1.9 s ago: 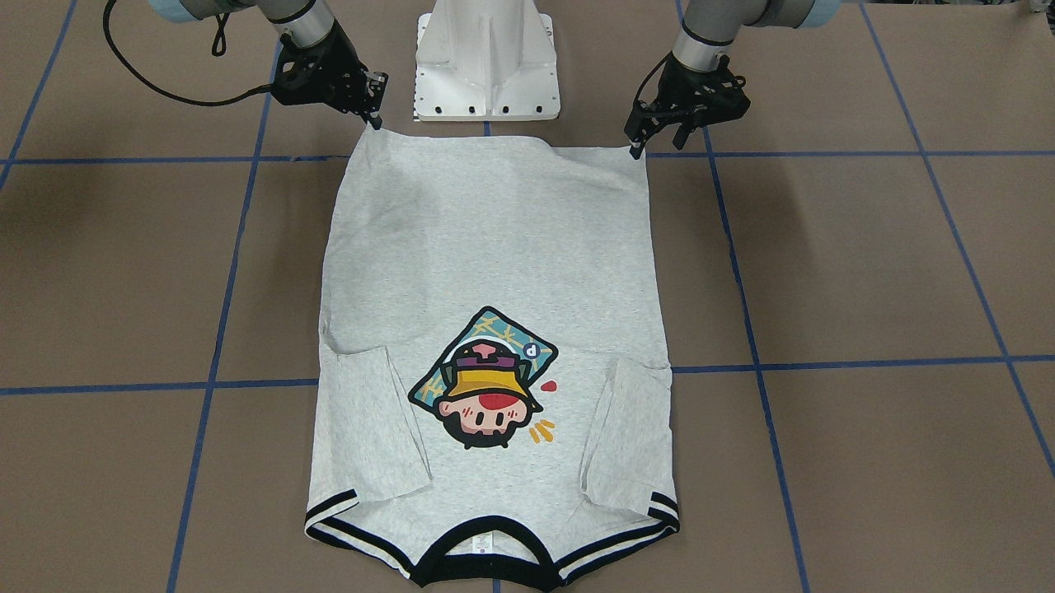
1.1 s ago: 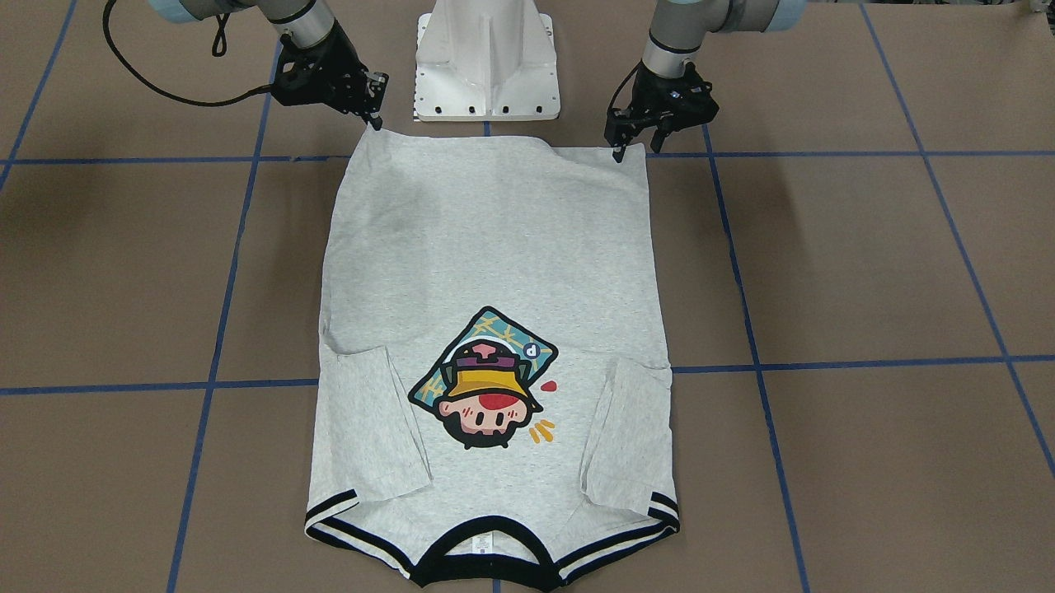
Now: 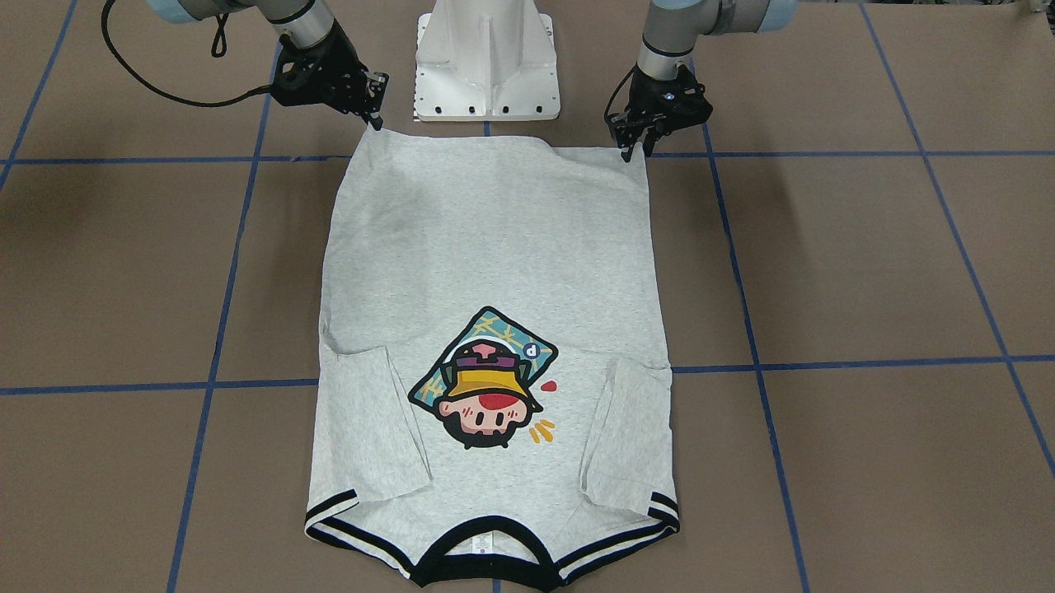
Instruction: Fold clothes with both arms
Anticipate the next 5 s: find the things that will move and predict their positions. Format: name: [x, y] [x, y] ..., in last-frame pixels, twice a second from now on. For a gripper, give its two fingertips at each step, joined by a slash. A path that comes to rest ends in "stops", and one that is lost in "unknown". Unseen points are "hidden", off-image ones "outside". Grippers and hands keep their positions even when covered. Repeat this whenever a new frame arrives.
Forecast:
grey T-shirt with cartoon print: [491, 359] [491, 359] [491, 359] [492, 354] [492, 348] [494, 328] [494, 283] [491, 234] [491, 234] [499, 255] [504, 290]
robot's left gripper: [645, 155]/[623, 160] [642, 156]/[627, 160] [636, 156]/[635, 156] [632, 144]/[631, 144] [632, 116]/[631, 116] [630, 99]/[628, 99] [618, 43]/[616, 43] [607, 3]/[606, 3] [619, 20]/[617, 19] [647, 68]/[646, 67] [674, 153]/[672, 153]
robot's right gripper: [380, 129]/[378, 129] [380, 128]/[378, 128] [384, 126]/[382, 126] [376, 127]/[375, 127] [355, 124]/[353, 124] [340, 114]/[338, 115] [322, 62]/[320, 63] [297, 26]/[296, 26] [297, 66]/[296, 66] [292, 134]/[290, 134] [281, 214]/[280, 214]

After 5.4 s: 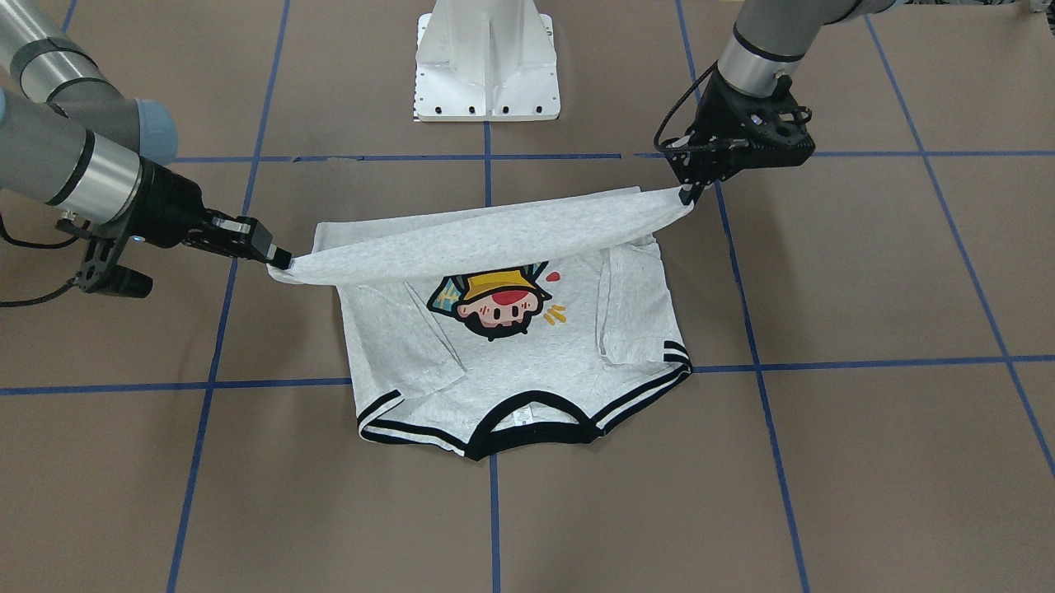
robot's left gripper: [686, 204]/[684, 204] [694, 248]/[692, 248] [717, 263]/[715, 263] [715, 290]/[713, 290] [717, 331]/[715, 332] [719, 337]/[718, 337] [715, 336]/[713, 337] [727, 333]/[702, 341] [749, 321]/[695, 337] [746, 306]/[690, 320] [746, 303]/[690, 317]
robot's right gripper: [290, 264]/[288, 264] [312, 312]/[311, 312] [324, 333]/[322, 333] [328, 354]/[327, 354] [325, 367]/[324, 367] [330, 377]/[329, 377] [350, 372]/[349, 371] [362, 370]/[336, 366] [361, 339]/[313, 333] [365, 287]/[320, 286] [376, 268]/[330, 267]

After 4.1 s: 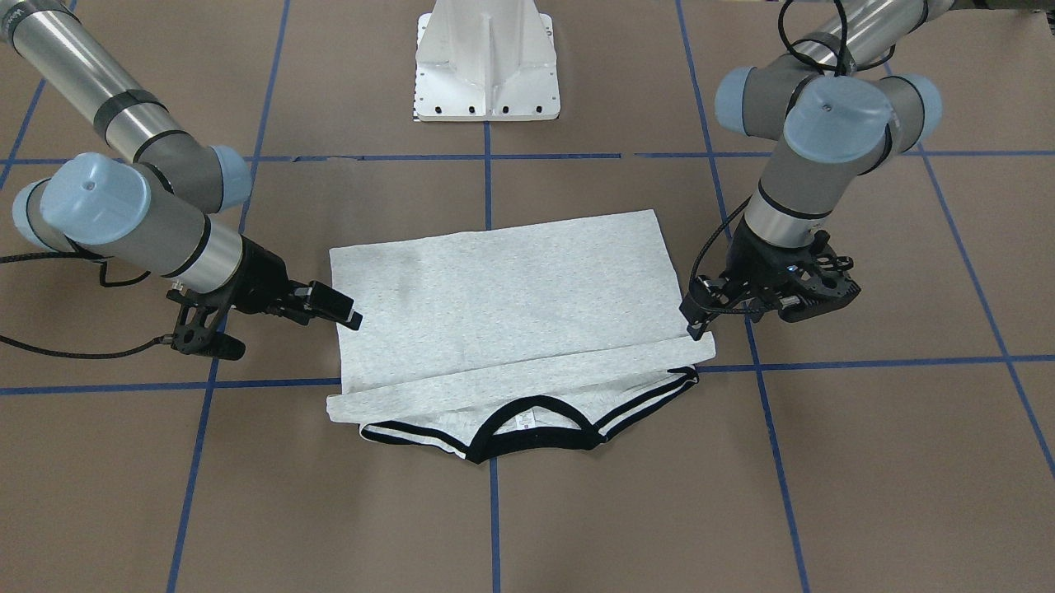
grey T-shirt with cartoon print: [513, 331] [513, 331] [513, 331] [513, 331] [513, 331] [492, 324] [464, 314] [435, 304] [404, 271] [372, 221] [349, 188]
robot's right gripper: [359, 320]/[312, 317] [370, 282]/[324, 281] [378, 261]/[332, 259] [374, 256]/[327, 253] [368, 260]/[325, 255] [351, 263]/[344, 262] [335, 268]/[334, 267] [288, 228]/[287, 228] [248, 169]/[247, 169] [256, 97]/[254, 96] [284, 54]/[276, 52]

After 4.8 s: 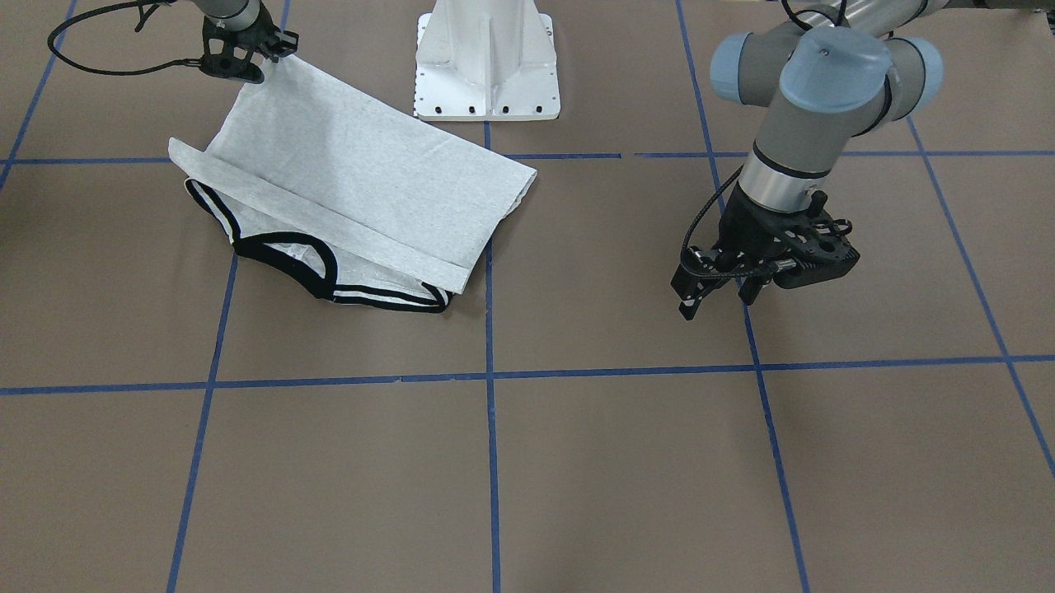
robot's left gripper: [741, 302]/[686, 315] [736, 299]/[680, 311] [656, 252]/[603, 262] [559, 171]/[513, 182] [541, 163]/[499, 175] [536, 165]/[496, 176] [534, 170]/[499, 181] [532, 173]/[503, 181] [525, 175]/[509, 179] [518, 177]/[517, 178] [531, 198]/[530, 199]
robot's right gripper: [275, 59]/[273, 59] [309, 62]/[272, 56] [331, 96]/[281, 89] [328, 132]/[277, 131] [330, 142]/[278, 143] stops

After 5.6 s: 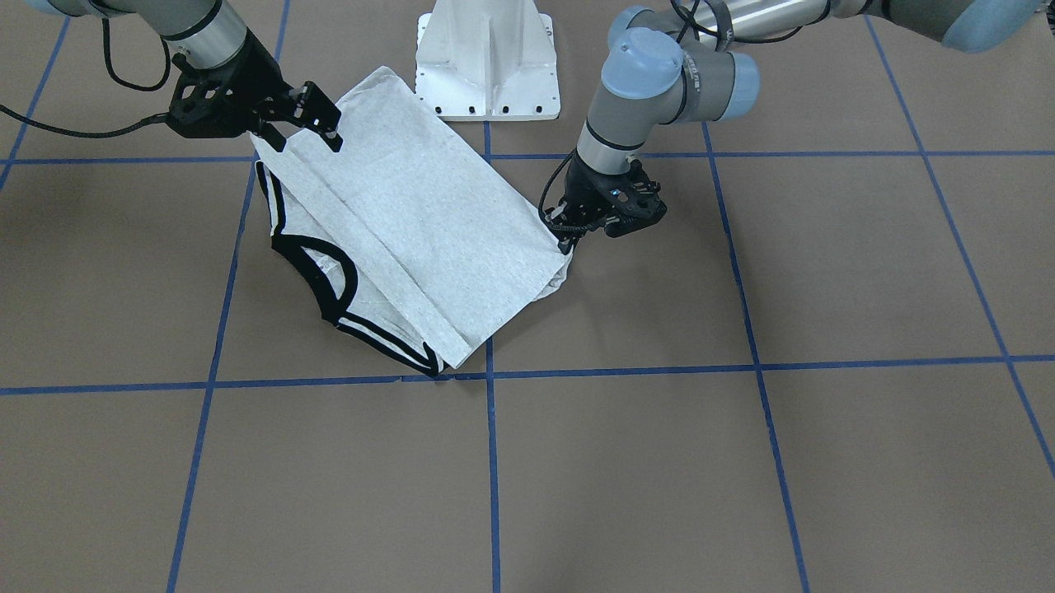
grey T-shirt with cartoon print: [404, 227] [436, 269] [461, 305] [469, 330] [478, 354] stops
robot's left gripper: [564, 250]/[563, 251] [589, 317]/[588, 318] [605, 391]/[604, 391] [583, 457]/[581, 458] [583, 486]/[581, 487] [623, 496]/[572, 506] [648, 471]/[584, 482] [693, 371]/[630, 377] [711, 322]/[649, 326] stops
robot's right gripper: [339, 149]/[286, 149] [356, 154]/[304, 156] [362, 159]/[310, 160] [363, 159]/[311, 160] [368, 157]/[315, 159] [367, 159]/[315, 161] [368, 173]/[314, 175] [400, 194]/[343, 196] [441, 215]/[383, 217] [448, 229]/[392, 233] [436, 235]/[382, 241]

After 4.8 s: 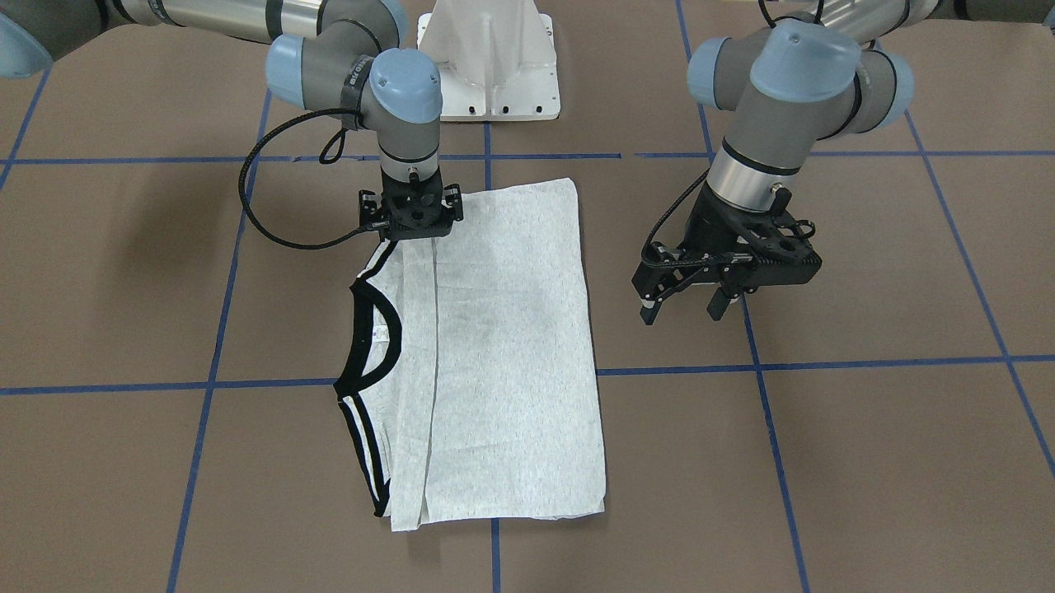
robot's left gripper: [710, 318]/[648, 321] [704, 316]/[642, 318] [695, 312]/[634, 315] [688, 309]/[627, 311] stops
robot's right gripper: [440, 233]/[386, 238] [428, 238]/[374, 244] [399, 240]/[344, 246] [369, 236]/[311, 243] [400, 259]/[341, 268] [431, 295]/[374, 304] [427, 307]/[370, 316] [406, 317]/[348, 326] [369, 332]/[308, 343] [360, 339]/[296, 351] [410, 363]/[345, 378]

